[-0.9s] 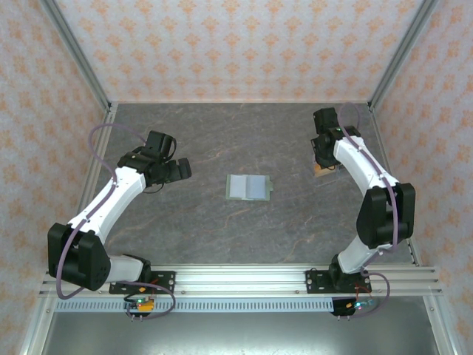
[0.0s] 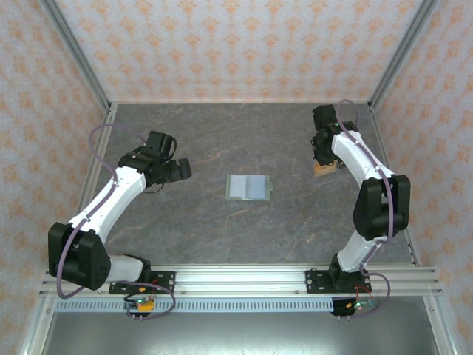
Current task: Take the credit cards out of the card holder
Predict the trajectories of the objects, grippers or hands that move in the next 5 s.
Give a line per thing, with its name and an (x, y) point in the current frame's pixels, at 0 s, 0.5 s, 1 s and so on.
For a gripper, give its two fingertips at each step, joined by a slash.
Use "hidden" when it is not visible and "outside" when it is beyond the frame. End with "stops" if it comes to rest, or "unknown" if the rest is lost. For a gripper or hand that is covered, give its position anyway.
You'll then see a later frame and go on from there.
robot's left gripper: (157, 178)/(184, 171) (157, 178)/(184, 172) (168, 181)/(193, 173) (210, 190)/(225, 186) (223, 188)/(231, 186) (228, 189)/(232, 188) (234, 189)/(234, 188) (209, 170)/(220, 164) (140, 174)/(164, 161) (116, 181)/(141, 168) (132, 172)/(158, 166)
robot's right gripper: (322, 152)/(323, 156) (324, 152)/(326, 156) (303, 142)/(316, 155) (261, 175)/(272, 178) (260, 190)/(267, 192) (260, 193)/(265, 194) (254, 193)/(257, 193) (257, 168)/(277, 174) (324, 148)/(348, 163) (337, 160)/(362, 173) (321, 161)/(347, 167)

